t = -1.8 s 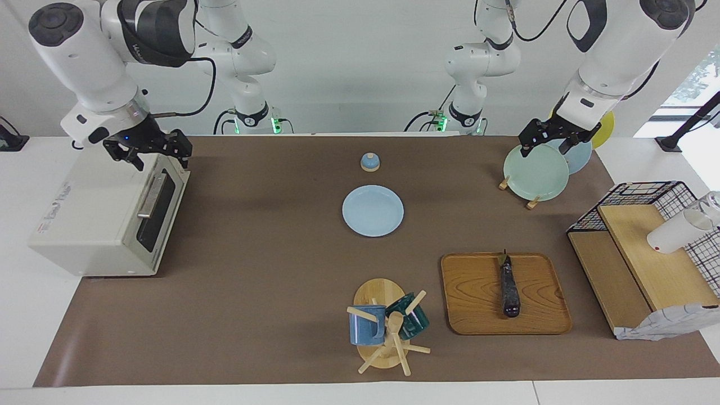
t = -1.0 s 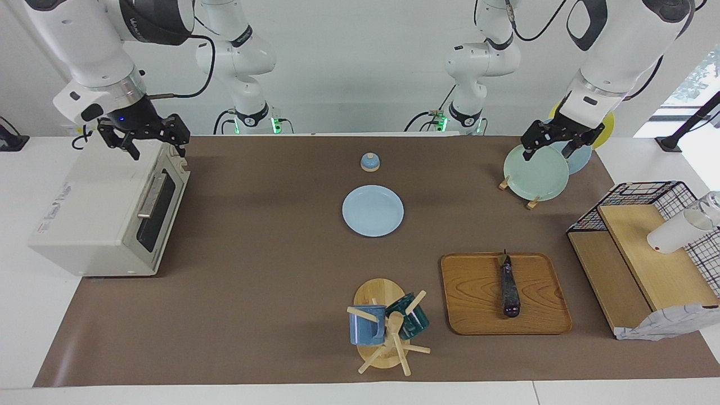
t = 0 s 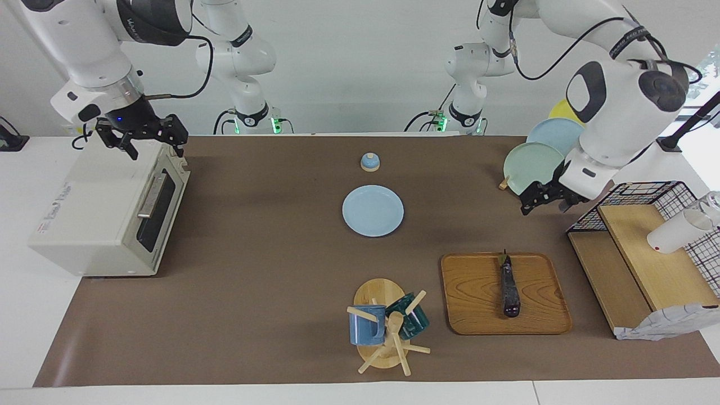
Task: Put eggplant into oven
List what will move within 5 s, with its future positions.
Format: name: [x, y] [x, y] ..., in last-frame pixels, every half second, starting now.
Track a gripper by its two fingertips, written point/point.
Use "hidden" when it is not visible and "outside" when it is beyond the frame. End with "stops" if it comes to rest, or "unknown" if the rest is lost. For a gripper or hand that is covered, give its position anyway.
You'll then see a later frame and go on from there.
dark purple eggplant: [510, 287] [510, 287] [510, 287] [510, 287] [510, 285] [510, 266] [463, 227] [405, 206] [381, 203] stops
robot's left gripper: [526, 213]/[561, 210] [515, 269]/[548, 269] [505, 291]/[538, 295] [498, 290]/[531, 296] [503, 290]/[519, 292] [502, 278]/[514, 280] [464, 226]/[476, 226] [389, 211]/[400, 211] [374, 205]/[385, 206] [371, 207]/[391, 207] [438, 206]/[471, 207]
robot's right gripper: [136, 157]/[179, 155] [136, 157]/[179, 155] [136, 157]/[179, 155] [136, 157]/[179, 155] [136, 157]/[179, 155] [136, 157]/[179, 155] [137, 157]/[179, 154] [149, 164]/[170, 161] [172, 178]/[172, 178] [162, 188]/[162, 188] [152, 187]/[152, 187]

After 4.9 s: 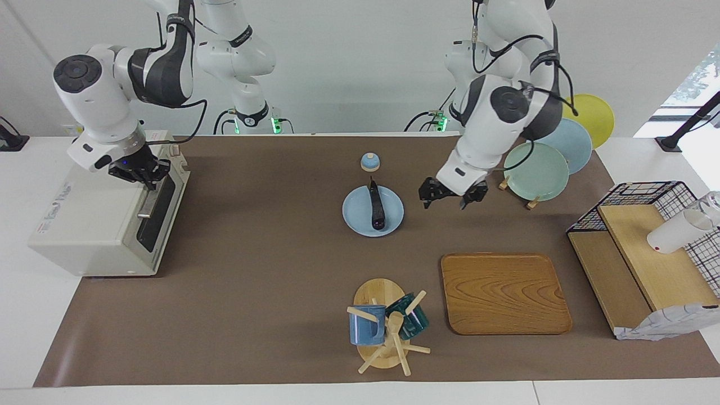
oven door with glass window: [159, 210] [162, 212] [168, 215] [182, 222] [191, 225] stops
robot's left gripper: [427, 206]/[460, 207] [500, 199]/[535, 199] [523, 171]/[561, 170] [521, 155]/[559, 154] [519, 163]/[556, 162] [529, 157]/[566, 155] [532, 157]/[569, 155] stops
robot's right gripper: [152, 187]/[152, 187] [156, 189]/[156, 189] [183, 196]/[183, 196] [216, 212]/[217, 212] [225, 220]/[226, 220] [228, 224]/[229, 224] [254, 228]/[254, 228] [331, 213]/[333, 213] [384, 207]/[398, 206] [396, 213]/[409, 212] [394, 211]/[407, 210]

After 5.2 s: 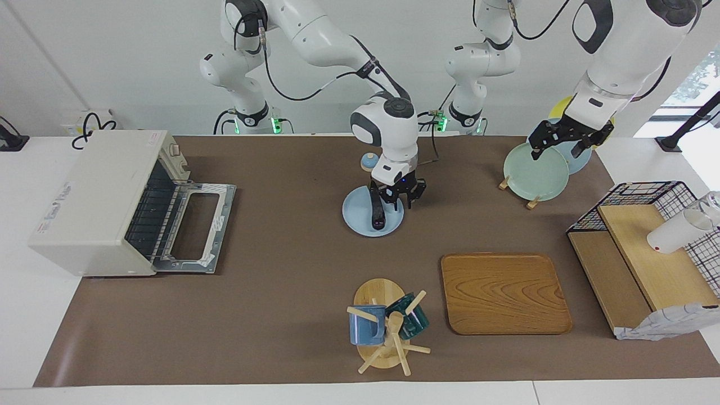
dark purple eggplant: [377, 207] [376, 207] [367, 205] [304, 215] [233, 221] [174, 221] [151, 220] [154, 216] stops
light blue plate: [372, 210] [371, 210] [364, 210] [304, 218] [235, 220] [177, 218] [157, 216] stops
robot's right gripper: [396, 210]/[408, 208] [395, 211]/[403, 210] [392, 205]/[393, 205] [351, 212]/[352, 212] [272, 220]/[273, 220] [208, 217]/[209, 218] [183, 214]/[184, 214] [184, 212]/[192, 213] [203, 205]/[215, 205] [236, 219]/[236, 219] [238, 224]/[238, 224]

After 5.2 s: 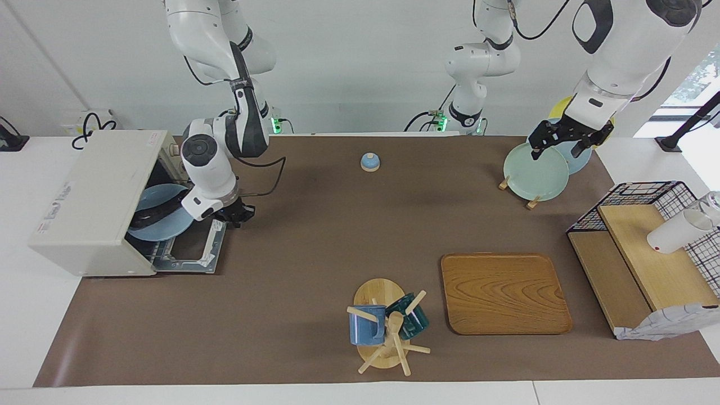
light blue plate: [161, 213] [161, 213] [156, 211] [143, 208] [133, 207] stops
oven door with glass window: [195, 227] [195, 227] [188, 224] [172, 216] [160, 211] stops
robot's right gripper: [237, 226]/[237, 226] [229, 228]/[229, 228] [225, 223]/[225, 223] [185, 203]/[186, 203] [159, 195]/[160, 195] [150, 179]/[166, 178] [160, 172]/[177, 169] [145, 168]/[185, 163] [143, 167]/[184, 162] [139, 166]/[181, 162] [136, 166]/[178, 162]

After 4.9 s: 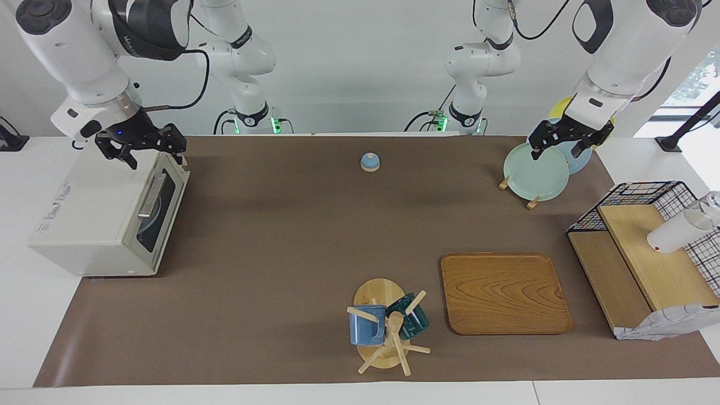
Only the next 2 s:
robot's right gripper: [136, 166]/[178, 162] [139, 167]/[181, 162] [152, 162]/[194, 159] [148, 168]/[189, 166] [146, 167]/[188, 165]

